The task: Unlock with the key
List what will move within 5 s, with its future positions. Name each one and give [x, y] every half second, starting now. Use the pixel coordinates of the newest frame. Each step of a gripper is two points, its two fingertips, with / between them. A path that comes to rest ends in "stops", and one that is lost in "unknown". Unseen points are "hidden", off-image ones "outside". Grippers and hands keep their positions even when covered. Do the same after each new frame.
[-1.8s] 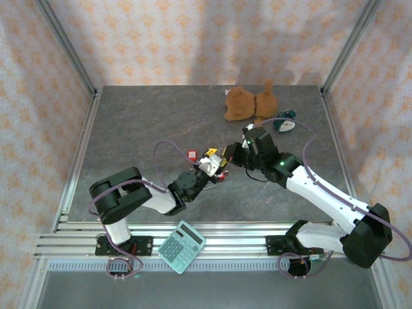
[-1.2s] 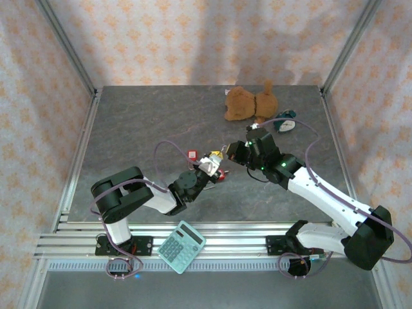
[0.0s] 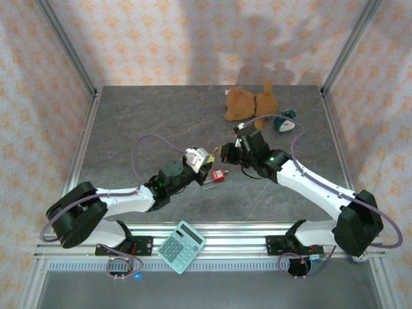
small key with ring: [215, 153] [215, 157] [213, 156] [216, 147] [218, 145] [218, 147] [218, 149] [222, 148] [229, 147] [241, 147] [246, 148]
robot's left gripper: [213, 157]/[213, 157] [210, 160]/[211, 160] [210, 162]/[210, 162] [214, 154]/[214, 154] [216, 152]/[216, 152] [217, 154]/[218, 154] [218, 155]/[218, 155] [203, 148]/[212, 152] [153, 144]/[171, 138] [177, 151]/[194, 150] [185, 152]/[198, 155]
robot's right gripper: [222, 151]/[222, 151] [227, 147]/[232, 148] [223, 154]/[231, 156] [220, 147]/[225, 148] [218, 145]/[223, 145] [218, 141]/[220, 141] [218, 141]/[218, 141] [223, 140]/[224, 140] [231, 136]/[231, 136] [248, 139]/[248, 139] [251, 138]/[252, 139]

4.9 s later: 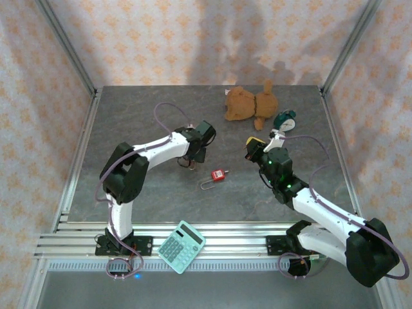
red padlock: [192, 158] [190, 159] [187, 158] [186, 157] [186, 157] [186, 157] [184, 158] [182, 159] [188, 160] [207, 161] [217, 165]
small key with ring: [246, 147] [247, 149] [247, 149] [247, 149] [247, 149] [246, 149] [246, 149] [245, 149] [243, 148] [235, 148] [235, 150]
robot's left gripper: [182, 153]/[197, 156] [183, 157]/[194, 161] [181, 154]/[192, 158] [182, 155]/[192, 159] [183, 156]/[190, 158] [180, 156]/[189, 159] [179, 156]/[188, 160] [179, 157]/[186, 161] [185, 153]/[192, 156] [199, 157]/[207, 162] [213, 155]/[220, 162]
robot's right gripper: [251, 138]/[252, 139] [252, 140]/[253, 140] [253, 140]/[253, 140] [252, 140]/[253, 140] [252, 140]/[253, 140] [252, 140]/[252, 141] [252, 140]/[252, 141] [251, 141]/[251, 141] [249, 140]/[250, 140] [241, 137]/[241, 137] [241, 139]/[241, 139]

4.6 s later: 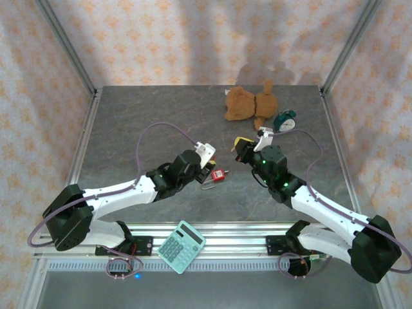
red padlock: [211, 162] [218, 165] hidden hidden hidden hidden hidden hidden hidden [218, 169] [218, 168]
small key with ring: [233, 149] [235, 150] [229, 154] [227, 154] [227, 155] hidden hidden hidden hidden hidden hidden
robot's left gripper: [205, 155]/[212, 161] [214, 156]/[221, 163] [218, 160]/[224, 166] [219, 161]/[225, 167] [218, 161]/[225, 167] [217, 163]/[223, 168] [216, 163]/[222, 168] [216, 163]/[222, 168] [213, 164]/[219, 169] stops
robot's right gripper: [239, 138]/[239, 139] [240, 140]/[240, 140] [232, 144]/[232, 144] [230, 145]/[230, 145] [229, 146]/[229, 146] [226, 149]/[227, 149] [225, 149]/[225, 149] [225, 150]/[225, 150] [221, 151]/[221, 151] stops

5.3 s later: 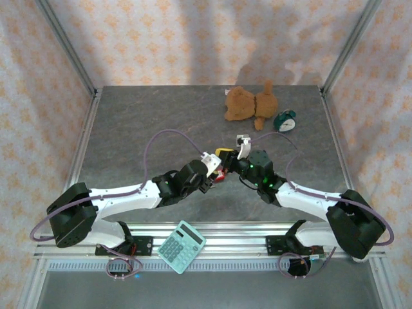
red padlock: [218, 168] [216, 167] [215, 162] [213, 162] [214, 162] [216, 161] [218, 159] [215, 153] [213, 155] [212, 158] [211, 159]
robot's left gripper: [210, 165]/[215, 170] [209, 164]/[214, 169] [210, 157]/[216, 162] [207, 158]/[213, 163] [209, 160]/[215, 165] [214, 157]/[220, 162] [214, 155]/[220, 160] [210, 151]/[215, 157] [211, 155]/[214, 161] [209, 158]/[210, 163] [208, 158]/[210, 163]
robot's right gripper: [217, 152]/[217, 152] [216, 152]/[216, 152] [216, 149]/[216, 149] [211, 150]/[211, 150] [213, 154]/[217, 153] [222, 151]/[229, 150] [225, 152]/[233, 151] [234, 147]/[244, 149] [239, 145]/[249, 148] [231, 154]/[241, 155] [227, 161]/[237, 162]

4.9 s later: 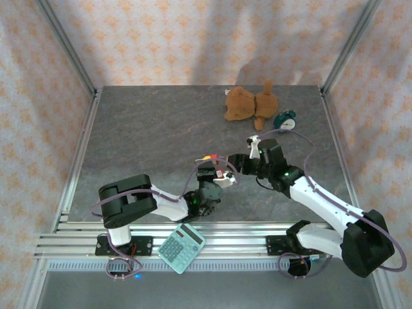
red padlock: [211, 159] [212, 160] [214, 161] [216, 162] [218, 161] [219, 160] [219, 158] [220, 156] [218, 158] [217, 161] [217, 162]
robot's left gripper: [209, 158]/[210, 162] [210, 160]/[211, 164] [212, 162]/[213, 166] [213, 162]/[214, 166] [217, 160]/[218, 164] [218, 159]/[219, 163] [216, 159]/[220, 168] [202, 147]/[216, 163] [204, 152]/[216, 172] [213, 156]/[220, 171] [214, 159]/[219, 169]
robot's right gripper: [228, 160]/[238, 161] [225, 162]/[235, 162] [225, 161]/[234, 161] [223, 157]/[234, 158] [224, 156]/[232, 163] [223, 158]/[226, 162] [226, 157]/[229, 160] [228, 154]/[231, 157] [227, 157]/[230, 159] [223, 163]/[226, 164] [223, 164]/[226, 165]

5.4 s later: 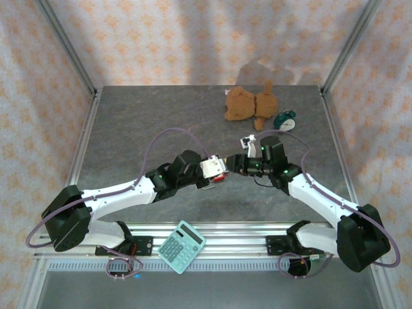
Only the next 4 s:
robot's left gripper: [216, 162]/[218, 167] [208, 157]/[210, 161] [209, 155]/[211, 158] [212, 161]/[214, 165] [217, 162]/[218, 165] [219, 162]/[221, 167] [216, 157]/[223, 170] [211, 166]/[213, 172] [210, 168]/[212, 170]
robot's right gripper: [222, 164]/[226, 165] [232, 152]/[241, 155] [232, 150]/[240, 157] [230, 147]/[238, 154] [220, 157]/[228, 162] [222, 158]/[225, 160] [223, 157]/[228, 159] [225, 157]/[229, 160] [229, 155]/[233, 158]

